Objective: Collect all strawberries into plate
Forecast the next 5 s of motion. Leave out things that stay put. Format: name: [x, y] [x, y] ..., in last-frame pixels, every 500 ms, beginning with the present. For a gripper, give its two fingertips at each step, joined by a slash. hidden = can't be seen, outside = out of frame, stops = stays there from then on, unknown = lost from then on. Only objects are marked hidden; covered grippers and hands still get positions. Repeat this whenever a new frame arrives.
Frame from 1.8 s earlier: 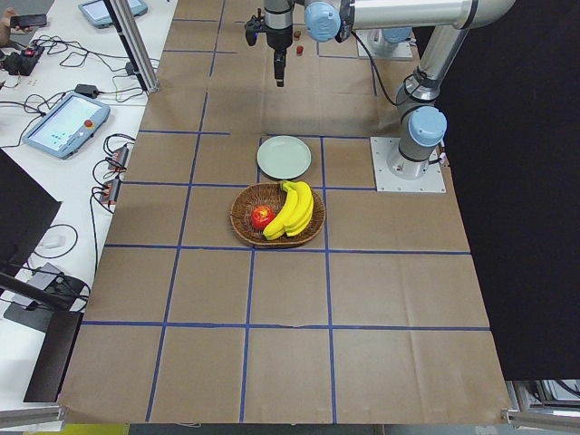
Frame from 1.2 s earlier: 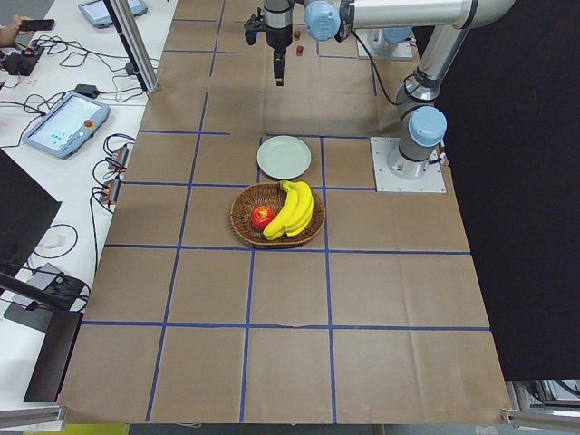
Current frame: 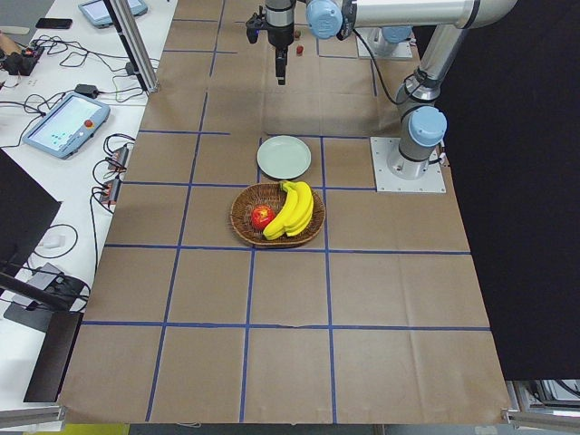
red strawberry: [300, 50] [300, 50] [300, 50] [300, 50] [300, 50] hidden hidden hidden hidden [282, 89] [280, 93]
robot's right gripper: outside outside [296, 11]/outside [293, 40]/[292, 29] [297, 53]/[296, 42] [298, 54]/[298, 45] [296, 51]/[296, 47] [285, 46]/[285, 43] [280, 75]/[280, 71] [280, 94]/[280, 90] [274, 82]/[275, 70]

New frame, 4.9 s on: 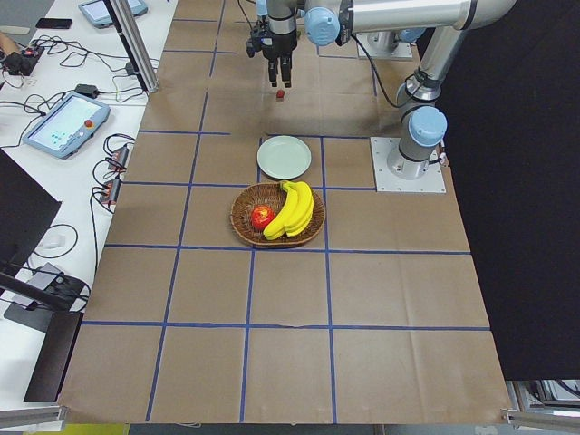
red strawberry: [280, 93] [280, 93] [280, 93] [280, 93] [280, 93] [280, 93] [280, 93] [278, 93] [274, 94] [278, 113] [283, 135]
robot's left gripper: [288, 87]/[289, 69] [290, 90]/[289, 71] [276, 88]/[276, 71] [271, 95]/[272, 78] [274, 95]/[275, 79] [279, 99]/[280, 83] [283, 97]/[283, 84] [282, 93]/[282, 88] [278, 93]/[278, 88] [278, 115]/[279, 109] [287, 142]/[289, 137]
robot's right gripper: [275, 86]/[276, 76] [272, 47]/[272, 35] [273, 37]/[272, 26] [278, 46]/[278, 36] [278, 46]/[278, 40] [271, 38]/[272, 34] [268, 32]/[268, 28] [268, 33]/[268, 29] [268, 36]/[268, 32] [273, 55]/[273, 51] [282, 79]/[283, 74]

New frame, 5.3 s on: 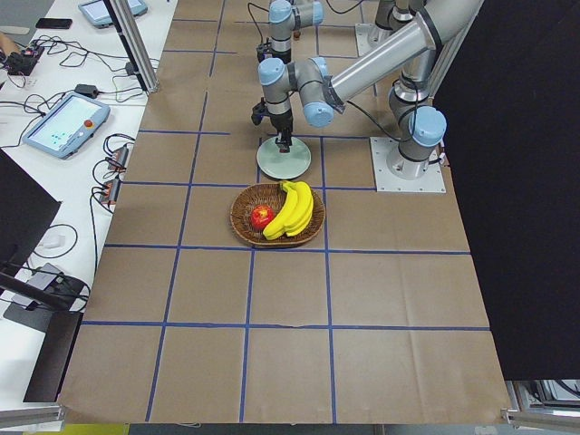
red strawberry: [297, 34] [297, 34] [297, 34] [297, 34] hidden hidden hidden [296, 33] [284, 22] hidden hidden
red strawberry: hidden hidden hidden hidden hidden hidden hidden [280, 98] [277, 96] [279, 111] [282, 131]
robot's left gripper: [288, 151]/[290, 145] [287, 155]/[290, 144] [285, 147]/[288, 130] [285, 121]/[284, 104] [285, 103]/[281, 87] [279, 101]/[275, 86] [279, 102]/[275, 87] [281, 101]/[278, 89] [279, 97]/[277, 90] [275, 109]/[275, 103] [282, 138]/[284, 132]
robot's right gripper: [283, 90]/[283, 86] [279, 94]/[280, 87] [272, 56]/[273, 43] [281, 20]/[281, 9] [291, 30]/[290, 19] [296, 37]/[296, 26] [298, 37]/[298, 29] [298, 34]/[298, 30] [285, 22]/[285, 18] [274, 34]/[274, 30] [269, 71]/[270, 66]

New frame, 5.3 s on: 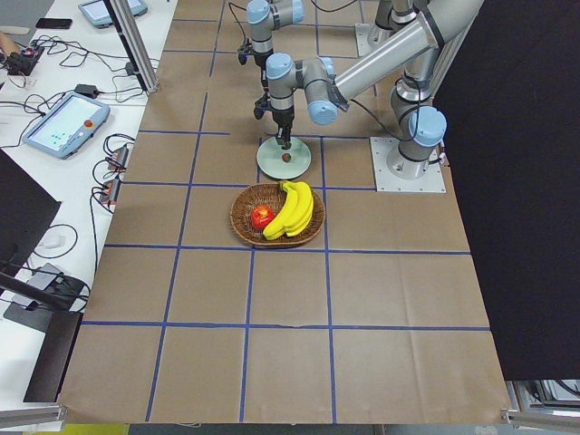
red strawberry: hidden hidden hidden hidden [265, 94] [266, 95] [267, 98] [270, 105] [272, 113] [278, 124] [291, 146]
red strawberry: [285, 145] [277, 149] [270, 153] stops
robot's left gripper: [286, 149]/[288, 142] [284, 149]/[288, 135] [285, 135]/[285, 120] [280, 111]/[277, 94] [270, 95]/[266, 78] [266, 97]/[262, 81] [268, 99]/[264, 84] [266, 94]/[265, 87] [268, 99]/[267, 93] [279, 128]/[281, 123] [293, 146]/[296, 140]
robot's right gripper: [269, 92]/[270, 87] [268, 92]/[269, 87] [267, 75]/[270, 62] [273, 22]/[275, 10] outside outside outside stops

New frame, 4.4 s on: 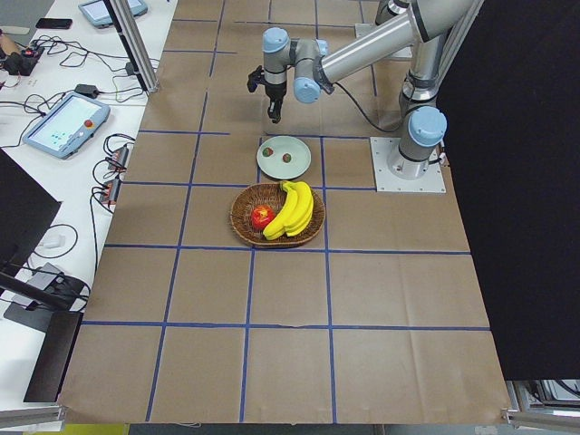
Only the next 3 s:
red strawberry: [275, 119] [288, 141] [301, 162] stops
robot's left gripper: [275, 121]/[277, 116] [292, 144]/[295, 138] [291, 148]/[296, 137] [283, 130]/[286, 114] [281, 96]/[282, 80] [288, 65]/[289, 48] [291, 60]/[292, 43]

